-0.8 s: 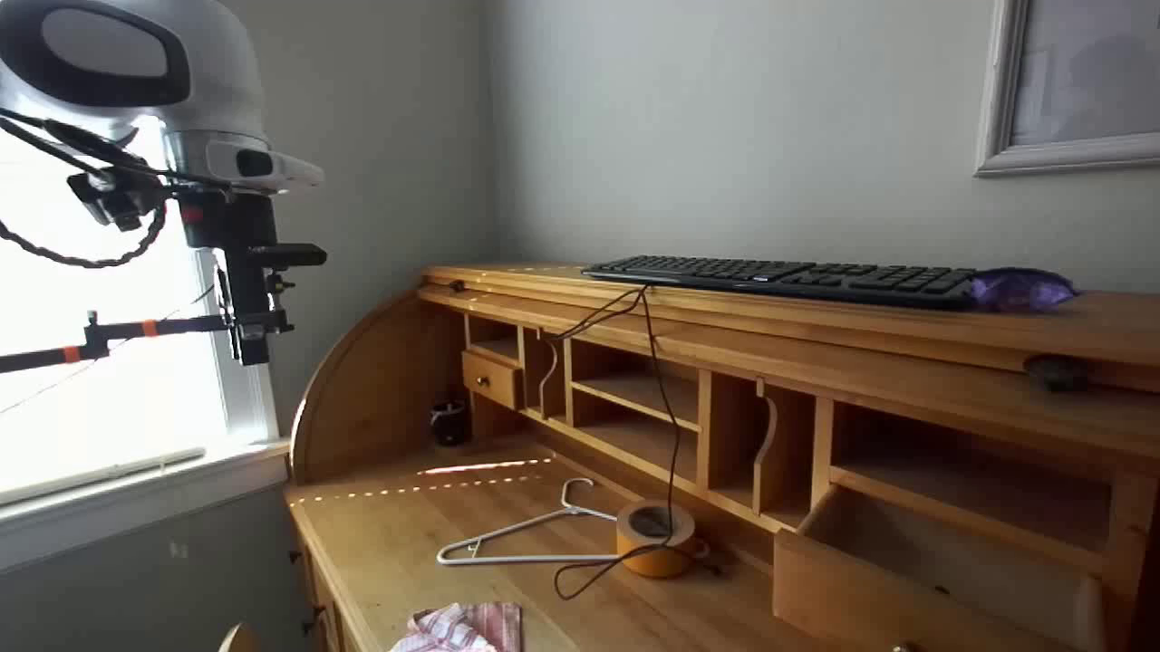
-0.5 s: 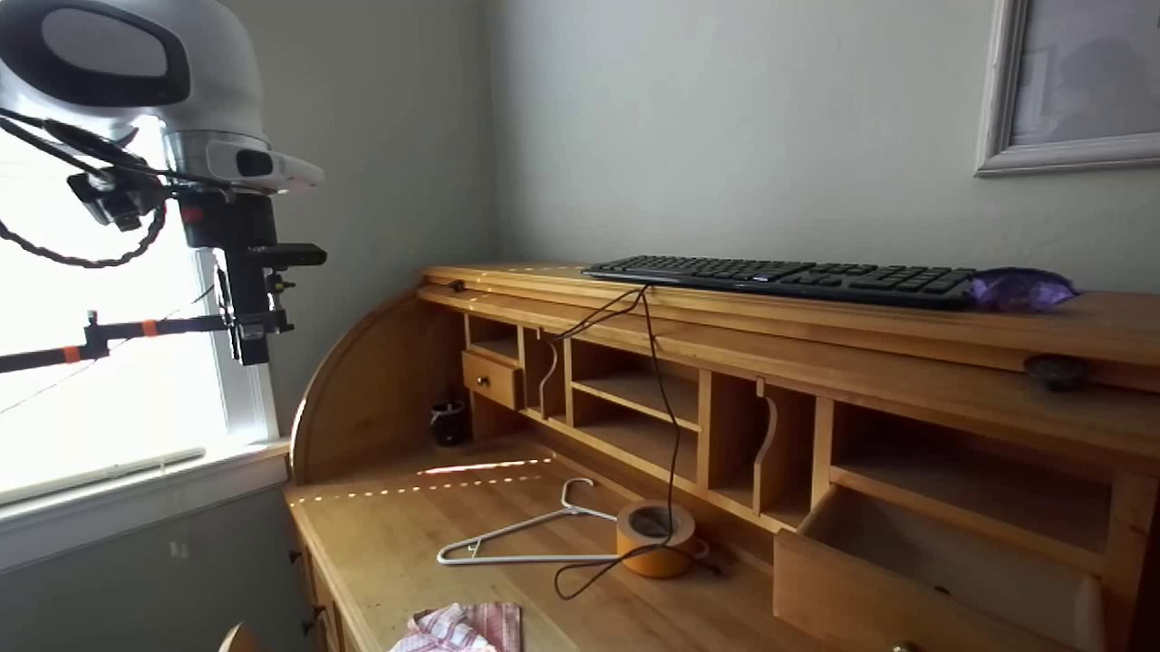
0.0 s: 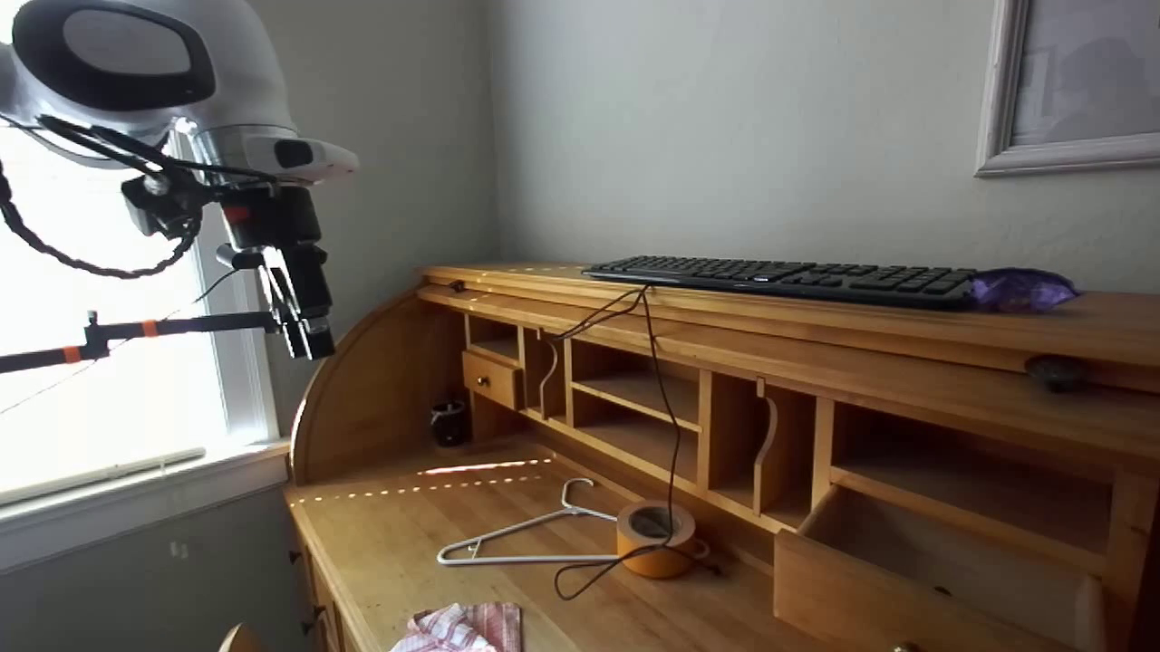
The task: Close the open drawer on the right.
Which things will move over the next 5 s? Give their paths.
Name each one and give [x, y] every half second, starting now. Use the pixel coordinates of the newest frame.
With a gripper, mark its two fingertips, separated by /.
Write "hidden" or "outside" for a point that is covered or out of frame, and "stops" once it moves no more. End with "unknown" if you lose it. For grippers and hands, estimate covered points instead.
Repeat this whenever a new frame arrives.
gripper: [325, 356]/[307, 356] [463, 428]/[417, 420] [604, 532]/[523, 510] [611, 514]/[525, 497] [636, 521]/[578, 514] [719, 572]/[718, 572] [799, 610]/[798, 610] [788, 620]/[787, 619] [791, 646]/[790, 645] [821, 644]/[819, 643] [841, 627]/[840, 626]

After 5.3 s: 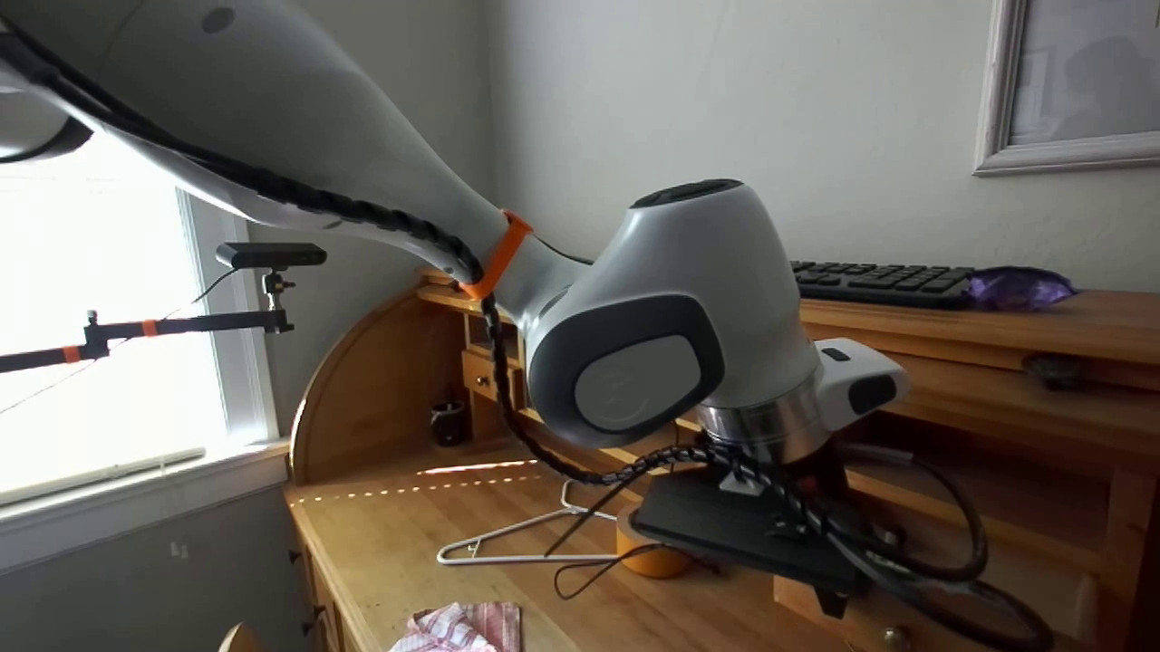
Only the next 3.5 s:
wide wooden drawer with knob: [932, 585] [947, 573] [953, 568] [958, 563] stops
gripper: [841, 612]/[839, 612] [861, 577]/[860, 577] [892, 575]/[891, 575] [902, 571]/[901, 571] [888, 600]/[887, 600] [879, 631]/[878, 631] [744, 637]/[706, 614] [559, 549]/[528, 498]

